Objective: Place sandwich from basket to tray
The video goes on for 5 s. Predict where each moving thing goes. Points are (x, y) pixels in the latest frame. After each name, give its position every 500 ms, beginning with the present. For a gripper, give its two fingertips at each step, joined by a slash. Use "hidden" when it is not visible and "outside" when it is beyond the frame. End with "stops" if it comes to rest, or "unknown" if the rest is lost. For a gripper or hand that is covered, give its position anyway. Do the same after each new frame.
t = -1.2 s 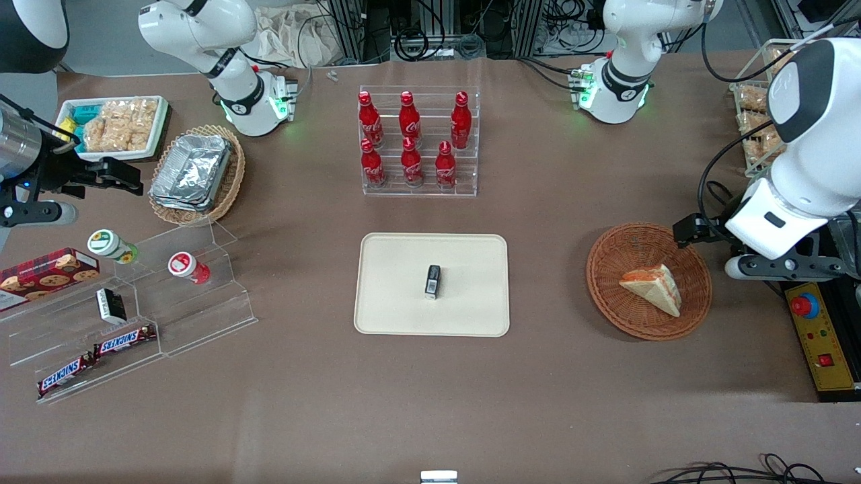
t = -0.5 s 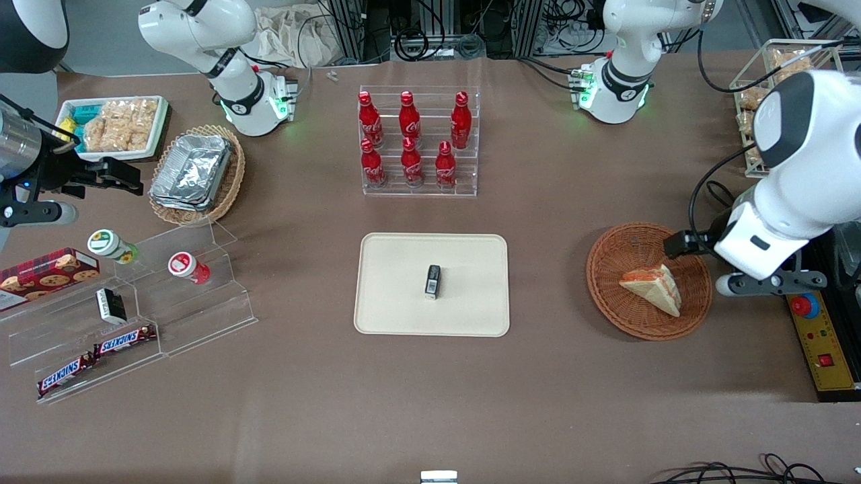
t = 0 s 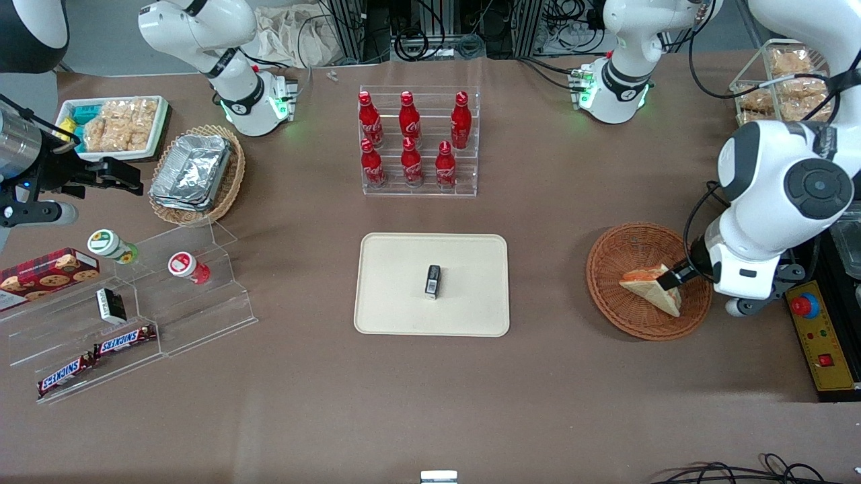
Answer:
triangular sandwich: (654, 288) (654, 288) (654, 288) (654, 287) (654, 285) (654, 288) (654, 288) (658, 291) (674, 290) (636, 275) (569, 261)
gripper: (670, 289)/(703, 265) (668, 301)/(692, 271) (655, 305)/(678, 276) (653, 303)/(675, 275) (658, 302)/(679, 274) (663, 299)/(685, 270) (654, 299)/(674, 271) (654, 297)/(664, 284) (680, 298)/(686, 292) (662, 274)/(671, 269) (523, 269)/(532, 268)

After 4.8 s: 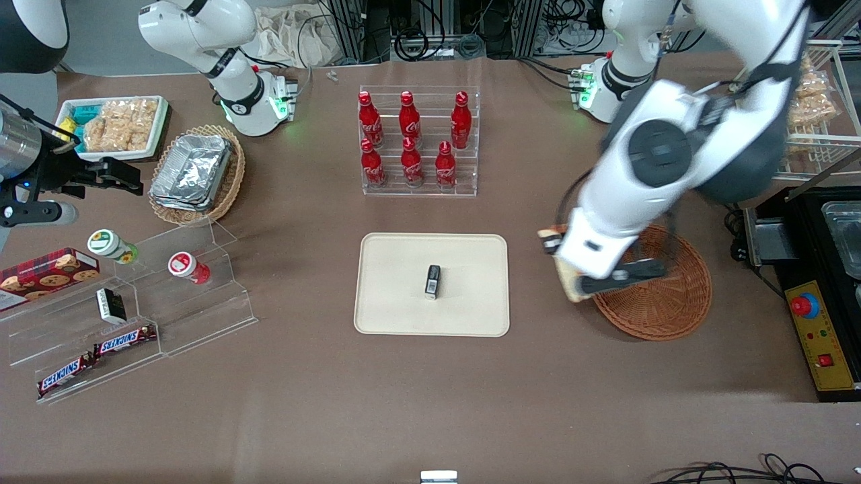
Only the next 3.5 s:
triangular sandwich: (569, 261) hidden hidden hidden hidden (487, 301) stops
gripper: (566, 260)/(576, 258) (489, 288)/(497, 288) (483, 296)/(490, 296) (477, 299)/(497, 300) (512, 290)/(557, 287) (619, 264)/(668, 256) (661, 240)/(712, 234) (704, 241)/(757, 238)

